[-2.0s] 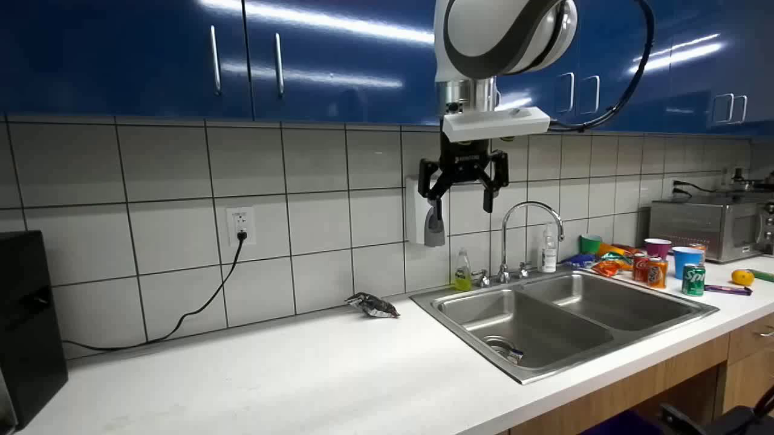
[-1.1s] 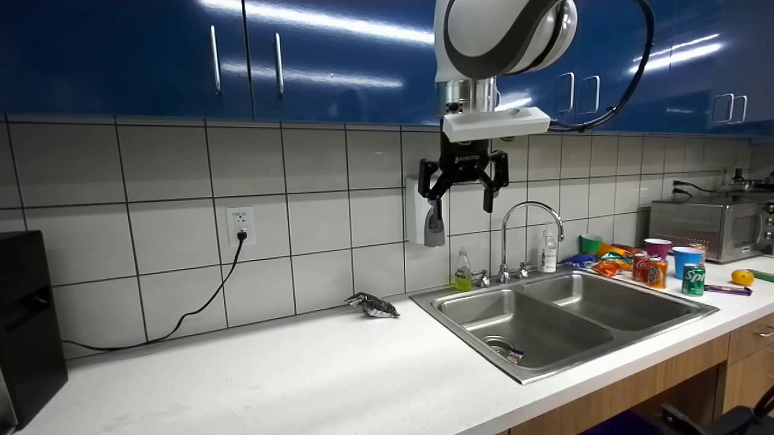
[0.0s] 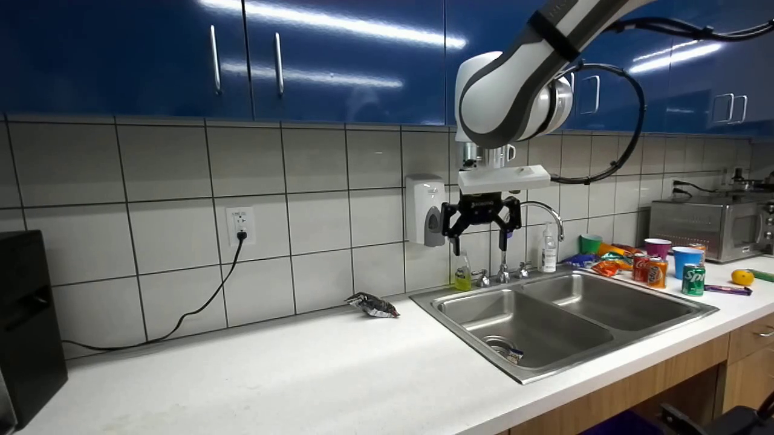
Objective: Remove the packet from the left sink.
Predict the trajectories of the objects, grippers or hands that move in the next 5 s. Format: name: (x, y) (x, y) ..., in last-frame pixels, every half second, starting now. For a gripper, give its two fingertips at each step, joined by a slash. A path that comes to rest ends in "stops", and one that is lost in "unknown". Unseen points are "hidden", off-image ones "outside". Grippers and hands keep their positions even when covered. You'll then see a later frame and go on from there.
gripper: (500, 248)/(458, 254) (504, 263)/(464, 266) (513, 280)/(474, 281) (522, 289)/(485, 290) (520, 304)/(485, 304) (525, 312)/(491, 312) (526, 323)/(492, 320) (524, 330)/(492, 325) (526, 335)/(494, 330) (526, 335)/(494, 330) (534, 335)/(502, 328)

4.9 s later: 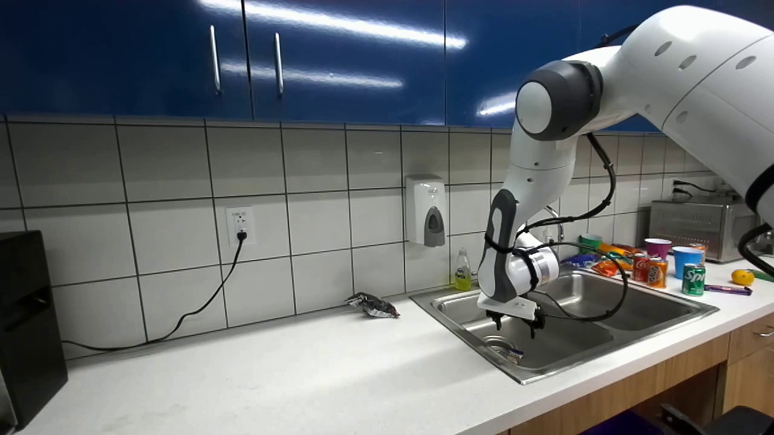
gripper: (532, 335)/(500, 329) (541, 339)/(509, 333) (540, 355)/(508, 351) (541, 362)/(508, 358) (534, 366)/(502, 363) (528, 365)/(497, 362) (525, 365)/(494, 361) (525, 364)/(495, 361) (525, 364)/(495, 362) (517, 364)/(499, 362) (515, 363)/(503, 362)

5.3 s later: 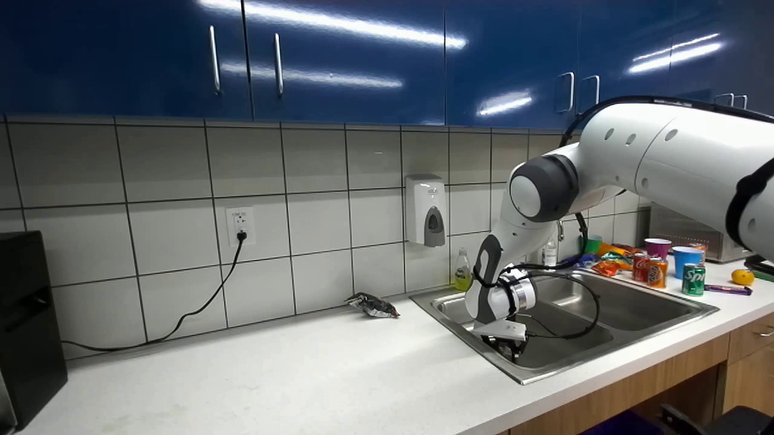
dark snack bar packet: (508, 352) (502, 343) (497, 334) (498, 327) (499, 321) (499, 319) (493, 319) (493, 323) (487, 332) (481, 342) (472, 352)
gripper: (514, 361)/(502, 360) (505, 341)/(494, 340) (506, 330)/(494, 328) (504, 323)/(492, 323) (506, 319)/(494, 320) (504, 317)/(492, 318) (496, 317)/(484, 320) (496, 320)/(484, 324) (493, 328)/(480, 332) (483, 339)/(471, 344) (471, 349)/(460, 355)

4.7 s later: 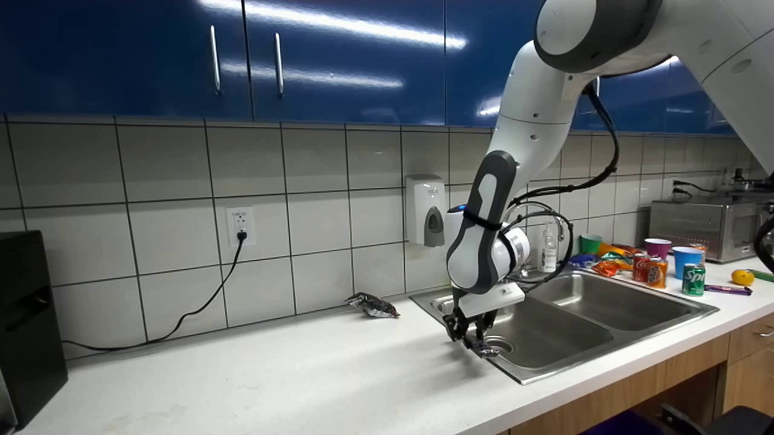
dark snack bar packet: (478, 346) (469, 355) (466, 361) (465, 364) (465, 366) stops
gripper: (479, 342)/(467, 347) (468, 352)/(457, 358) (464, 358)/(453, 364) (464, 361)/(452, 368) (465, 363)/(453, 369) (467, 365)/(454, 372) (474, 360)/(446, 374) (472, 355)/(443, 369) (472, 342)/(443, 355) (475, 334)/(446, 346) (481, 327)/(451, 339)

